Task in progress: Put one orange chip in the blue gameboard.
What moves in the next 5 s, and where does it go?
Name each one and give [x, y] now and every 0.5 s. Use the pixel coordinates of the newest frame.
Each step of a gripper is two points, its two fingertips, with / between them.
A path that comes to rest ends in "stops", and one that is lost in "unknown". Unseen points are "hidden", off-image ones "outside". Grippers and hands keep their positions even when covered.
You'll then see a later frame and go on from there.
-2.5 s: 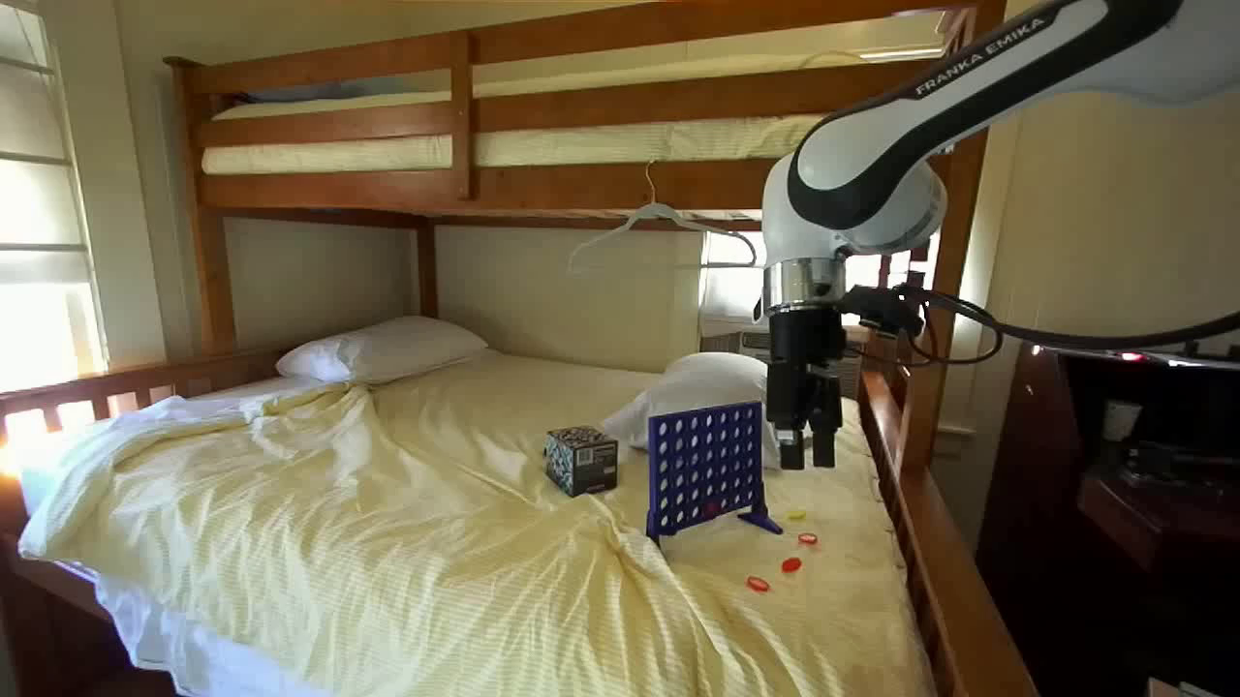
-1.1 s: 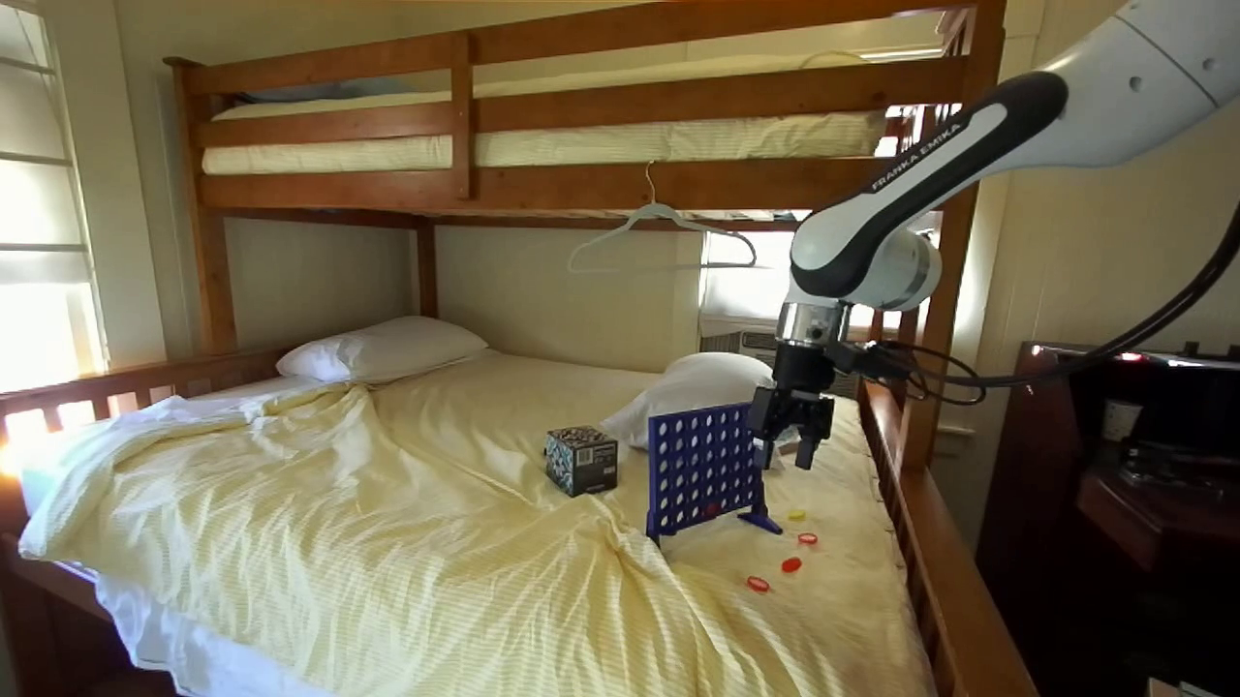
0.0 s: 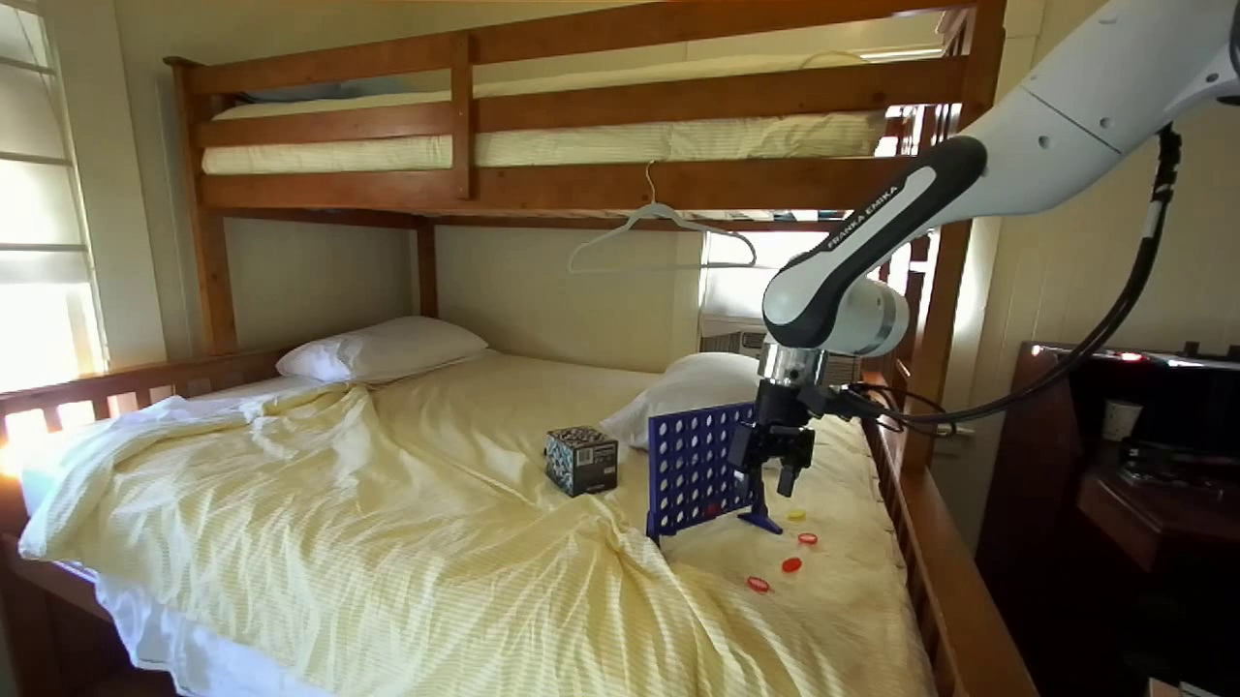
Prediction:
gripper: [784, 495]/[744, 498] [760, 506]/[724, 515] [759, 507]/[724, 516] [776, 520]/[741, 530] [786, 527]/[751, 540] [789, 538]/[754, 553] [791, 547]/[758, 563] [783, 550]/[750, 566] [777, 560]/[748, 575] stops

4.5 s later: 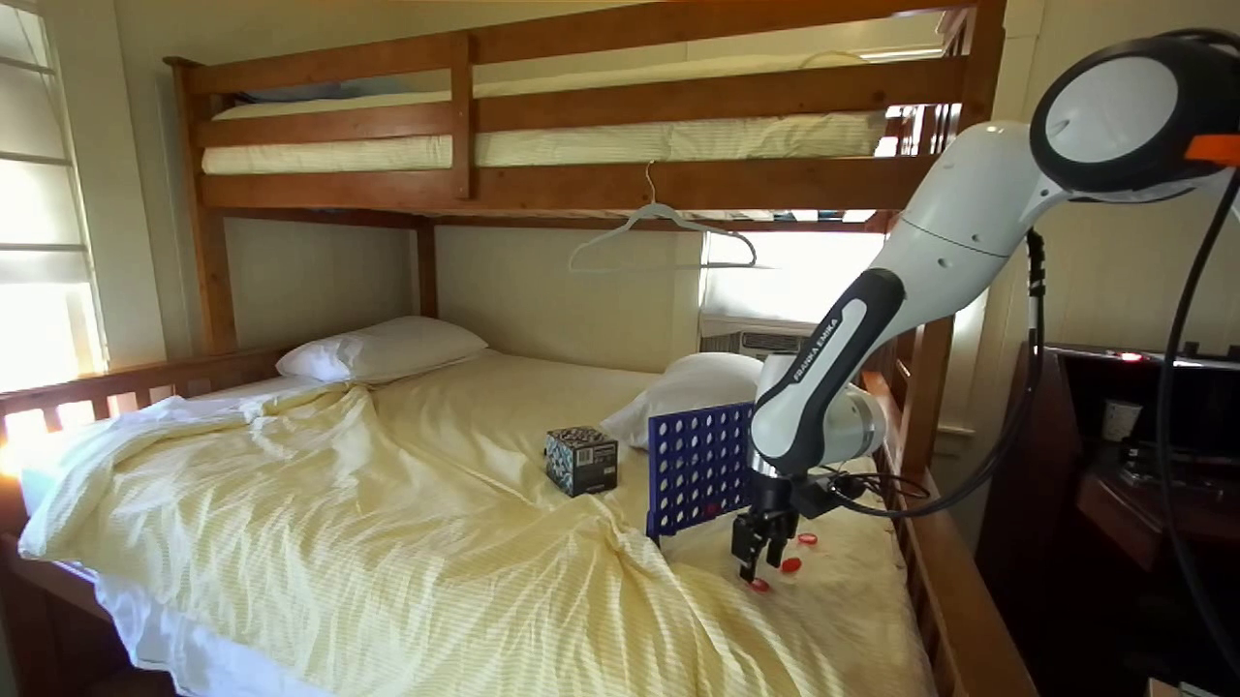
orange chip: [758, 583] [758, 583] [758, 583] [758, 583] [758, 583] [758, 583] [758, 583] [758, 583] [761, 554] [767, 513] [764, 457]
gripper: [773, 564]/[748, 578] [771, 565]/[747, 579] [769, 569]/[746, 582] [763, 578]/[751, 585] [762, 577]/[749, 585] [762, 575]/[747, 584] [763, 575]/[746, 585] [760, 576]/[748, 583] [761, 549]/[748, 555] [770, 506]/[757, 512] [765, 446]/[752, 451]

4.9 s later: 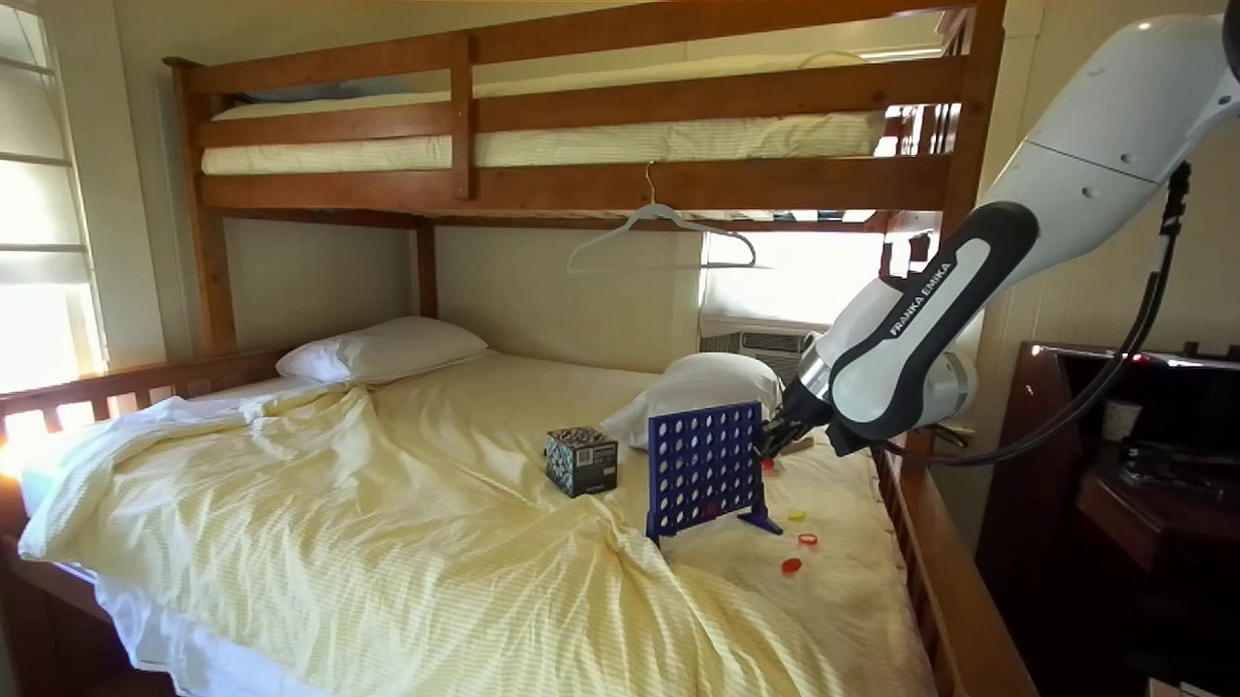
orange chip: [767, 463] [744, 419] [728, 387] [726, 386] [723, 391] [722, 393] [716, 392] [706, 396] [699, 399] stops
gripper: [767, 454]/[754, 459] [745, 408]/[732, 412] [730, 378]/[716, 382] [727, 376]/[714, 380] [724, 382]/[711, 385] [725, 384]/[711, 386] [717, 383]/[704, 385] [707, 388]/[694, 390] [701, 392]/[688, 394] stops

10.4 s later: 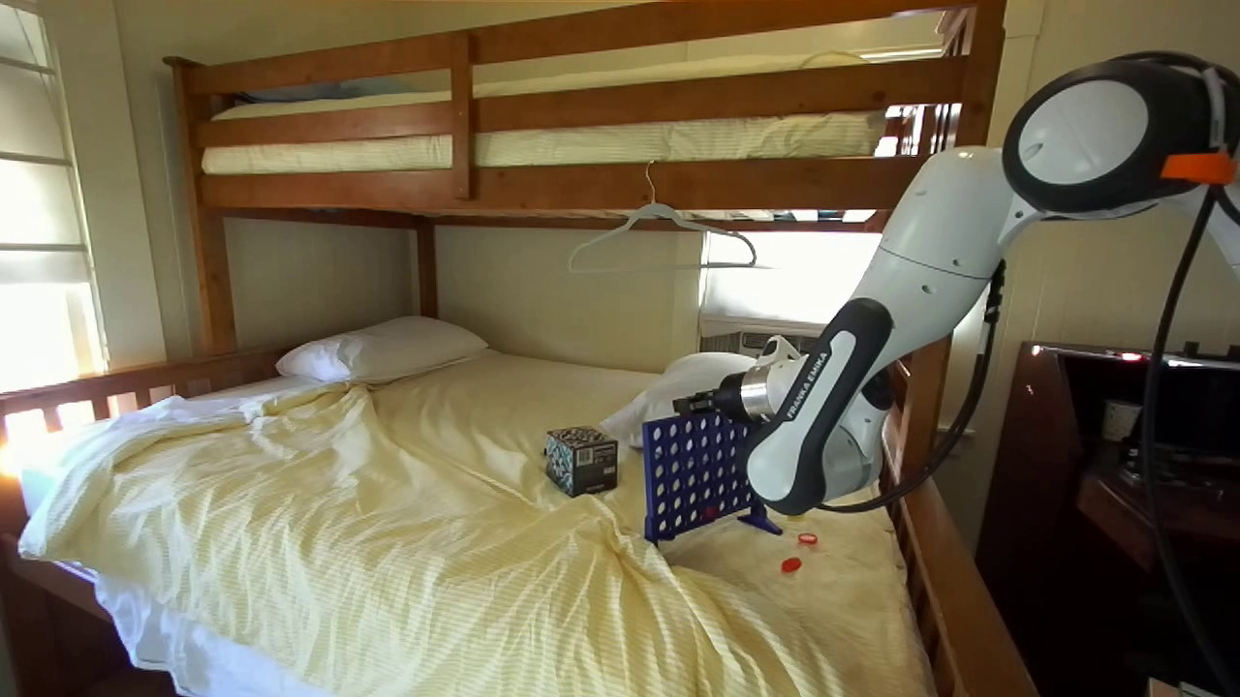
orange chip: [686, 414] [686, 414] [688, 412] [689, 414] [692, 416] [695, 445] [697, 515] stops
gripper: [689, 404]/[675, 407] [689, 404]/[675, 407] [691, 402]/[677, 403] [693, 404]/[679, 405] [696, 406]/[681, 408] [705, 410]/[677, 413] [711, 409]/[673, 413] [715, 402]/[677, 404] [716, 397]/[678, 398] [730, 390]/[693, 390] [754, 382]/[717, 381]

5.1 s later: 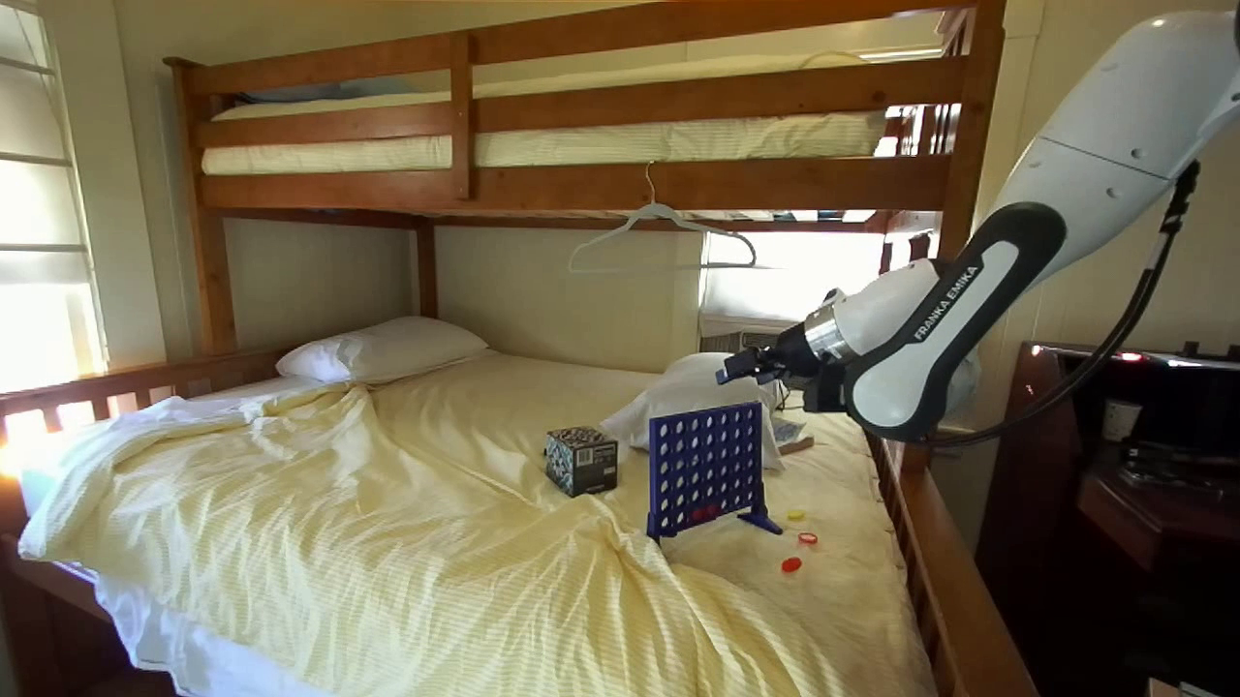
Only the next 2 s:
gripper: [755, 380]/[718, 379] [768, 390]/[730, 391] [789, 396]/[748, 397] [820, 378]/[780, 380] [827, 374]/[788, 377]

